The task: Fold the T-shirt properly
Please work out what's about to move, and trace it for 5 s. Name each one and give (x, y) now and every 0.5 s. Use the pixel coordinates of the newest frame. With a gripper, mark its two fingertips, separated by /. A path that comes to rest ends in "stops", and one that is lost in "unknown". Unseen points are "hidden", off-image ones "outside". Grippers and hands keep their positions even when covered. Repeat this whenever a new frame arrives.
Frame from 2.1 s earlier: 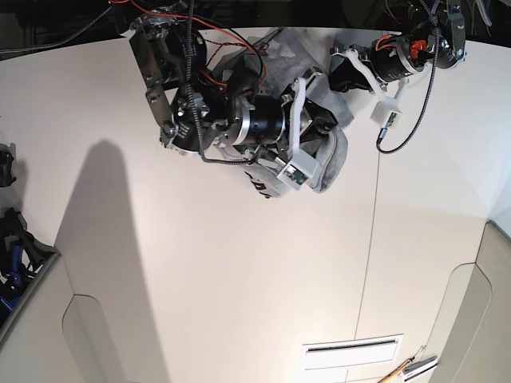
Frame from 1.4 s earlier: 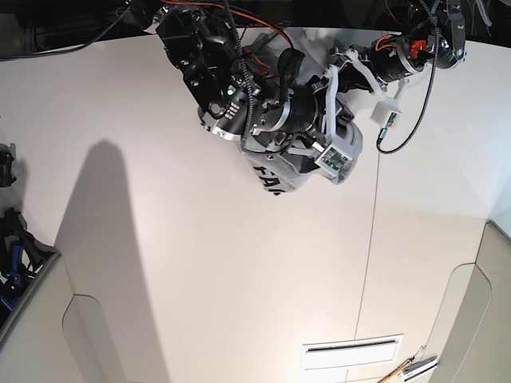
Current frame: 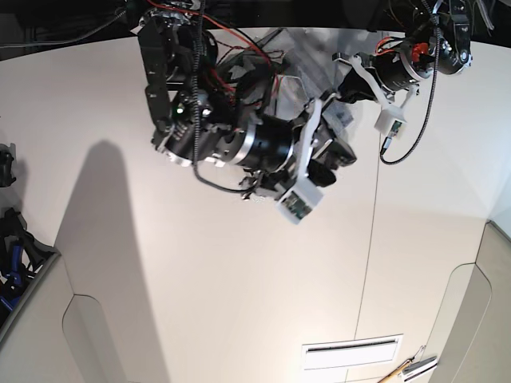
robot's left gripper: (334, 96)/(333, 96) (339, 128)/(323, 117) (268, 111)/(254, 93) (262, 108)/(243, 87) (277, 110)/(264, 99) (265, 93)/(264, 92) (264, 62)/(264, 61) (258, 39)/(256, 37) (261, 68)/(246, 50) (346, 159)/(325, 147) (345, 158)/(321, 146)
robot's right gripper: (335, 173)/(316, 189) (187, 182)/(167, 188) (162, 129)/(144, 134) (168, 115)/(151, 120) (170, 115)/(153, 121) stops

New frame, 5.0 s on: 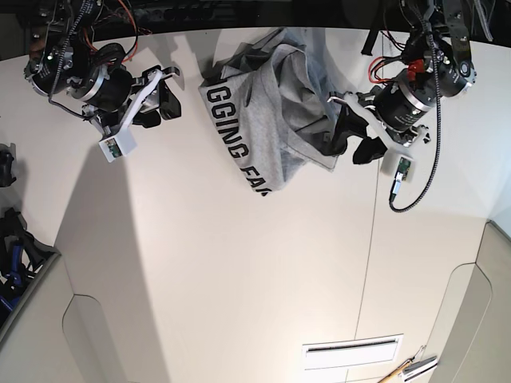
grey T-shirt with black lettering: (274, 109) (275, 109) (284, 109) (287, 109) (287, 109) (287, 109) (285, 109) (283, 109) (283, 119) (281, 137) (144, 199)
robot's left gripper: (345, 158)/(321, 146) (337, 147)/(336, 146) (375, 144)/(374, 144) (369, 139)/(351, 131) (339, 151)/(339, 151) (296, 117)/(296, 117) (308, 117)/(308, 117) (320, 163)/(320, 163) (454, 173)/(453, 173) (473, 164)/(473, 164) (467, 166)/(467, 166)
robot's right gripper: (171, 118)/(153, 124) (171, 118)/(153, 124) (171, 121)/(153, 127) (169, 137)/(151, 143) (184, 175)/(184, 175) (235, 108)/(235, 108) (180, 117)/(180, 117) (226, 157)/(226, 157) (300, 115)/(300, 115) (264, 131)/(264, 131) (153, 176)/(153, 176)

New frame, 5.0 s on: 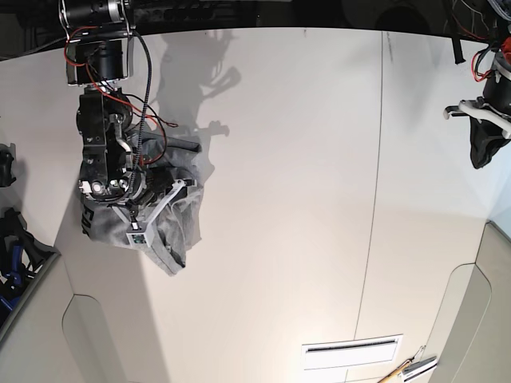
grey T-shirt with black lettering: (144, 199) (144, 191) (144, 191) (141, 198) (137, 206) (134, 213) (106, 181) (78, 149) (61, 127) (63, 122) (64, 120)
robot's left gripper: (467, 166)/(467, 166) (464, 167)/(464, 167) (463, 169)/(462, 169) (461, 168)/(461, 168) (460, 169)/(460, 169) (464, 171)/(463, 171) (470, 176)/(469, 176) (473, 178)/(472, 178) (473, 179)/(473, 179) (473, 179)/(473, 178) (455, 95)/(455, 95)
robot's right gripper: (153, 176)/(153, 176) (161, 308)/(161, 308) (150, 227)/(150, 227) (142, 183)/(142, 183) (153, 180)/(153, 180) (131, 175)/(130, 175) (101, 144)/(101, 144) (72, 106)/(72, 106) (65, 127)/(65, 127) (35, 186)/(35, 186) (38, 81)/(38, 81)

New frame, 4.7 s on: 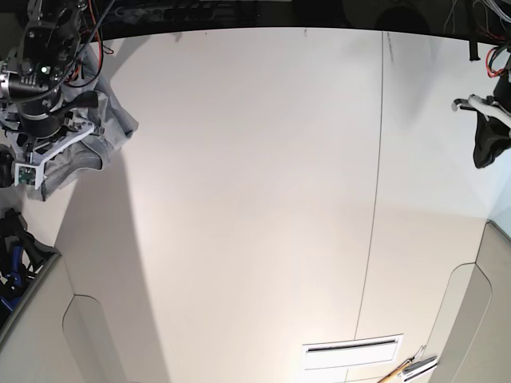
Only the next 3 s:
robot's left gripper: (468, 158)/(467, 158) (455, 44)/(454, 43) outside outside outside outside (348, 5)/(347, 4)
robot's right gripper: (43, 151)/(43, 151) (46, 37)/(46, 37) outside outside outside outside (193, 2)/(193, 2)

